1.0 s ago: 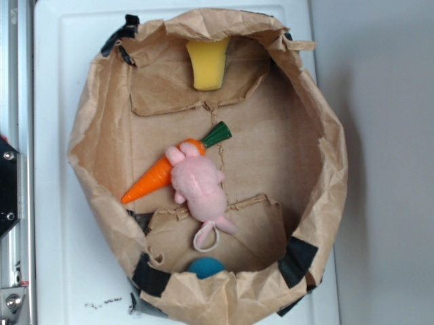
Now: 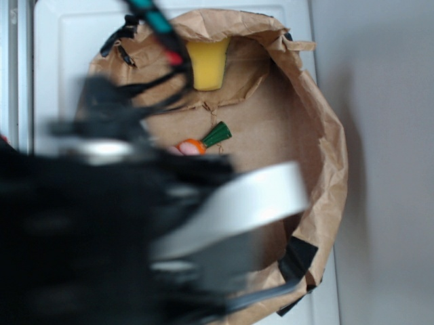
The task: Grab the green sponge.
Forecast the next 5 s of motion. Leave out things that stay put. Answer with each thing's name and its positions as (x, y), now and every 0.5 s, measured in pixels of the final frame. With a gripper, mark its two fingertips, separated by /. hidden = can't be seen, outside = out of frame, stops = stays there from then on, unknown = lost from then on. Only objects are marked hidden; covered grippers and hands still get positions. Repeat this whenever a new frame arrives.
robot's right gripper: (145, 167)/(176, 264) (183, 160)/(219, 248) (227, 137)/(281, 197) (237, 111)/(299, 153) (195, 102)/(263, 132) (190, 98)/(250, 114) (232, 100)/(283, 111) (235, 100)/(259, 106) (199, 75)/(259, 92) (198, 64)/(261, 74) (205, 76)/(264, 76)

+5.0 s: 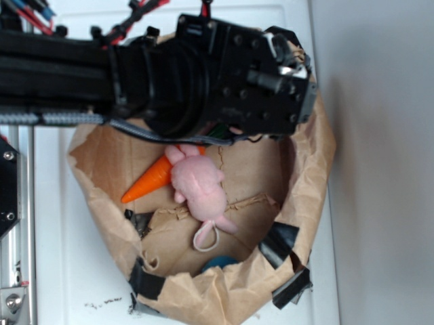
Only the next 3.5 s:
robot's right gripper: (205, 76)/(264, 76) (214, 84)/(250, 84) (205, 80)/(247, 82) (184, 71)/(246, 75) (182, 76)/(239, 76) (192, 85)/(231, 84) (176, 85)/(211, 88) (182, 94)/(219, 104)

